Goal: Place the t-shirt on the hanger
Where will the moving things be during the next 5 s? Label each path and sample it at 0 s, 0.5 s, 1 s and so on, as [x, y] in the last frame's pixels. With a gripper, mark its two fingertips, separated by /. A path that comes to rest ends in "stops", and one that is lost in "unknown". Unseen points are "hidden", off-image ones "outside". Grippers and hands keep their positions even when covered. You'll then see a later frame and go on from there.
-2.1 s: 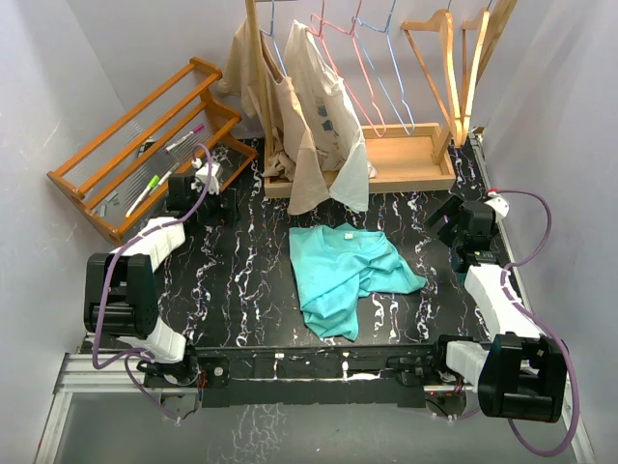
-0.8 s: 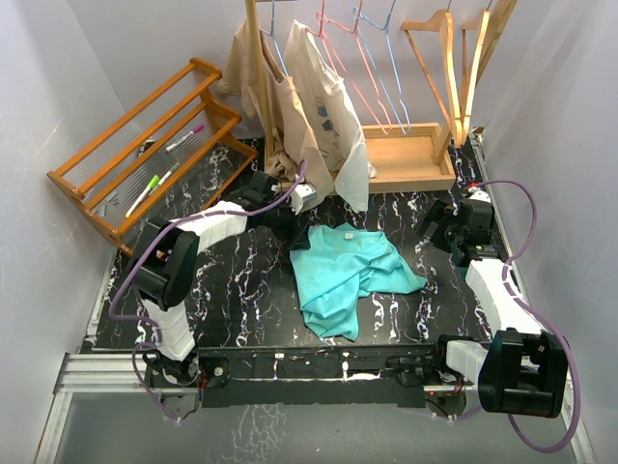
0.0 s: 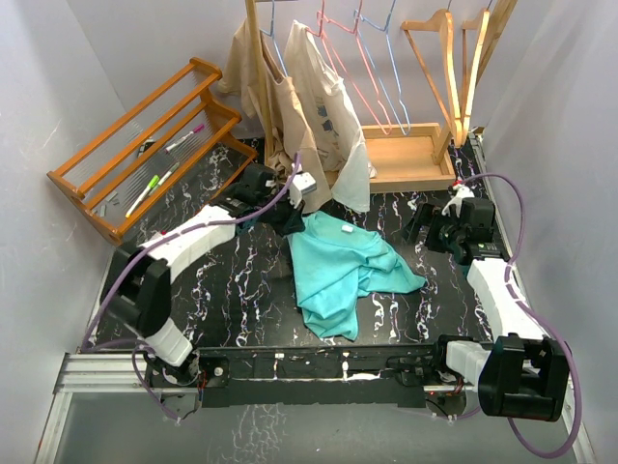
turquoise t-shirt: [342, 271] [336, 273] [329, 276] [327, 279] [327, 280] stops
robot's left gripper: [304, 229]/[305, 230] [302, 231]/[302, 232] [304, 239]/[305, 240] [304, 239]/[304, 241] [296, 240]/[305, 262] [286, 234]/[296, 257] [311, 242]/[311, 263] [311, 251]/[311, 274] [313, 260]/[312, 269] [305, 264]/[304, 271] [298, 262]/[300, 276]
robot's right gripper: [400, 232]/[429, 239] [355, 233]/[379, 223] [332, 235]/[351, 215] [321, 241]/[329, 225] [320, 241]/[321, 239] [332, 262]/[333, 260] stops

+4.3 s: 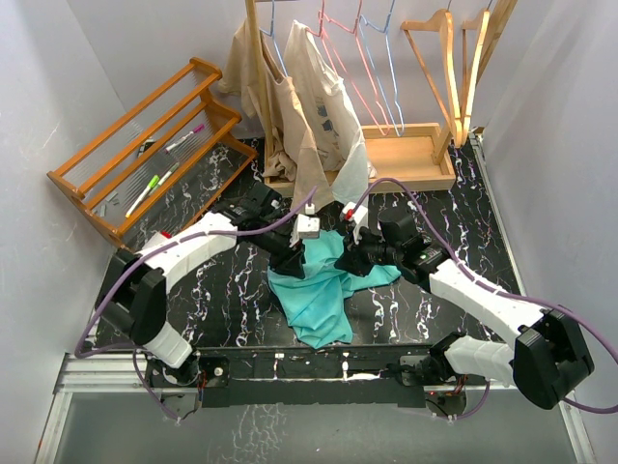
turquoise t-shirt: [323, 283] [323, 283] [323, 282] [323, 282] [322, 278] [321, 270] [321, 259] [320, 258] [324, 267] [325, 275] [324, 276]
robot's left gripper: [306, 270]/[305, 277] [302, 264]/[302, 273] [297, 266]/[297, 269] [298, 266]/[299, 271] [299, 233]/[300, 234] [295, 226]/[296, 228] [295, 201]/[296, 203] [298, 198]/[298, 200] [290, 223]/[297, 244] [309, 212]/[312, 243] [329, 223]/[324, 251]
robot's right gripper: [334, 264]/[335, 263] [333, 263]/[335, 261] [333, 263]/[334, 262] [334, 265]/[335, 264] [336, 260]/[337, 259] [340, 229]/[341, 228] [352, 193]/[354, 192] [357, 191]/[359, 190] [357, 193]/[359, 192] [353, 219]/[355, 217] [354, 226]/[355, 225]

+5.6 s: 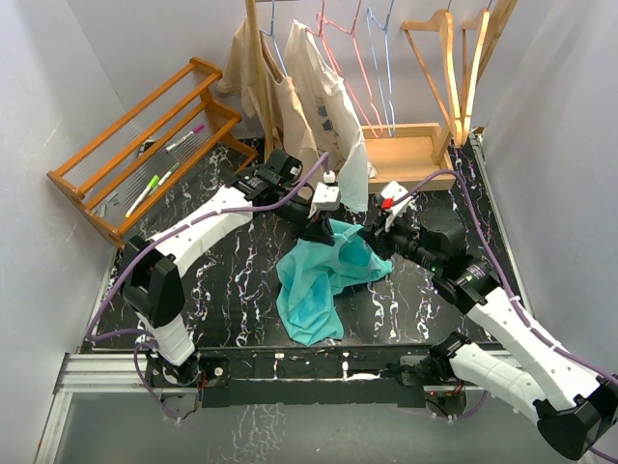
turquoise t-shirt: [324, 276] [321, 262] [310, 237] [304, 252] [304, 255] [304, 259] stops
wooden hanger: [437, 66] [437, 66] [437, 66] [437, 66] [437, 66] [437, 66] [437, 66] [433, 66] [450, 68] [440, 70] [440, 69]
robot's left gripper: [335, 243]/[334, 245] [319, 192]/[319, 194] [306, 162]/[306, 164] [303, 185]/[304, 187] [299, 195]/[300, 196] [299, 204]/[300, 206] [300, 206]/[301, 208] [303, 206]/[303, 207] stops
robot's right gripper: [357, 229]/[359, 228] [353, 226]/[359, 221] [348, 215]/[369, 202] [368, 122]/[399, 112] [411, 36]/[444, 35] [455, 37]/[483, 39] [439, 45]/[464, 44] [432, 57]/[448, 56] [439, 54]/[453, 53] [447, 49]/[451, 49] [445, 52]/[453, 51]

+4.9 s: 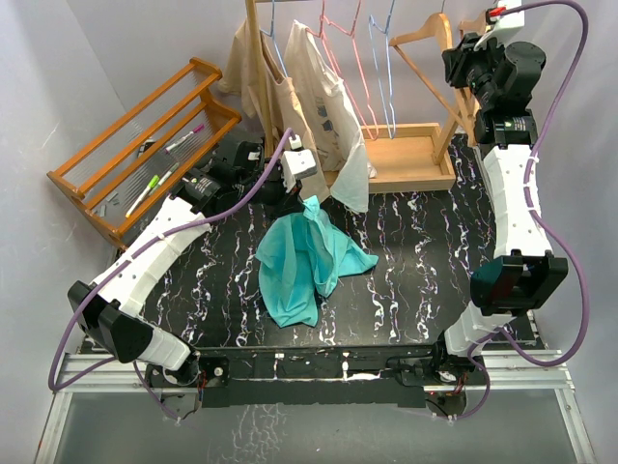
wooden hanger: [441, 70] [433, 65] [434, 65] [437, 57] [444, 74] [446, 138] [436, 193] [428, 236] [418, 253] [407, 251] [406, 229]
robot's left gripper: [305, 208]/[306, 209] [306, 208]/[307, 209] [306, 209]/[307, 210] [307, 208]/[308, 210] [307, 209]/[307, 210] [305, 207]/[305, 208] [296, 196]/[297, 197] [286, 187]/[287, 188] [282, 184]/[283, 185] [285, 186]/[286, 187] [296, 181]/[297, 182]
robot's right gripper: [446, 51]/[453, 51] [436, 65]/[447, 64] [439, 66]/[444, 65] [443, 55]/[448, 55] [450, 74]/[455, 73] [451, 143]/[456, 142] [445, 205]/[450, 204] [432, 233]/[437, 232] [425, 252]/[430, 251] [416, 251]/[420, 250] [415, 226]/[418, 225]

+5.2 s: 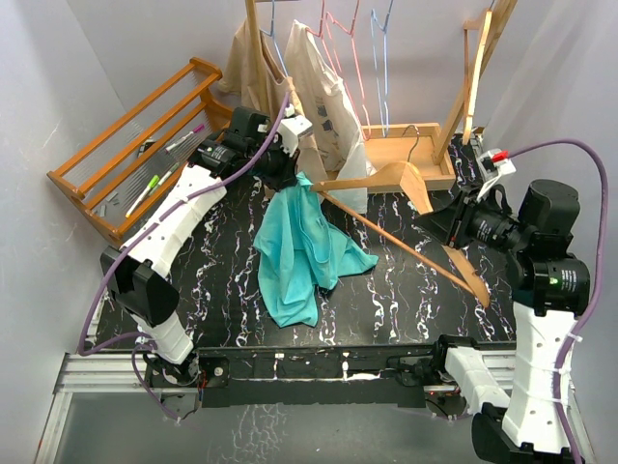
turquoise t-shirt: [302, 251] [300, 248] [293, 243] [282, 240] [266, 239] [261, 234] [261, 235] [262, 234] stops
wooden hanger: [406, 220] [400, 199] [372, 181] [343, 181] [342, 182] [328, 195] [332, 189] [329, 191] [327, 192] [324, 194] [322, 198]
robot's left gripper: [296, 182]/[297, 183] [282, 175]/[283, 176] [264, 172]/[265, 172] [234, 168]/[235, 168] [228, 184]/[229, 184] [229, 163]/[230, 164] [230, 169]/[231, 169] [235, 166]/[236, 167] [239, 176]/[240, 177] [246, 171]/[247, 172] [257, 177]/[257, 177]
robot's right gripper: [415, 217]/[418, 216] [412, 202]/[415, 202] [400, 168]/[403, 167] [344, 183]/[346, 181] [354, 183]/[357, 180] [338, 193]/[340, 190] [344, 189]/[347, 186] [340, 192]/[343, 189] [337, 191]/[340, 188] [333, 196]/[336, 193] [335, 197]/[338, 194]

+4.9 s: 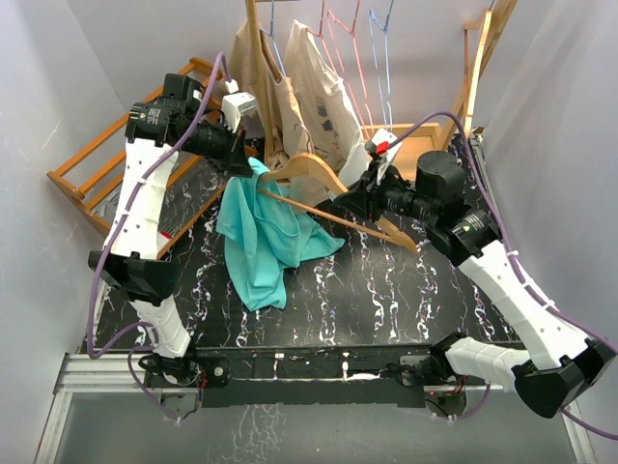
turquoise t-shirt: [267, 234] [265, 234] [261, 237] [258, 241] [258, 240] [252, 237] [246, 228] [250, 226] [253, 224] [255, 227] [254, 230]
wooden hanger: [322, 197] [324, 203] [322, 210] [320, 212] [318, 212] [314, 209] [309, 207] stops
robot's left gripper: [253, 174]/[254, 175] [253, 181]/[254, 182] [259, 187]/[259, 187] [252, 190]/[252, 191] [245, 193]/[246, 194] [249, 190]/[250, 191] [266, 187]/[266, 188] [275, 184]/[276, 185] [280, 180]/[281, 181] [288, 188]/[289, 189] [293, 200]/[293, 201]
robot's right gripper: [335, 197]/[337, 194] [338, 204]/[340, 201] [336, 213]/[338, 209] [334, 218]/[336, 214] [334, 216]/[336, 212] [329, 212]/[331, 207] [327, 211]/[328, 207] [325, 210]/[327, 206] [324, 212]/[326, 208] [323, 215]/[324, 211] [324, 217]/[325, 213]

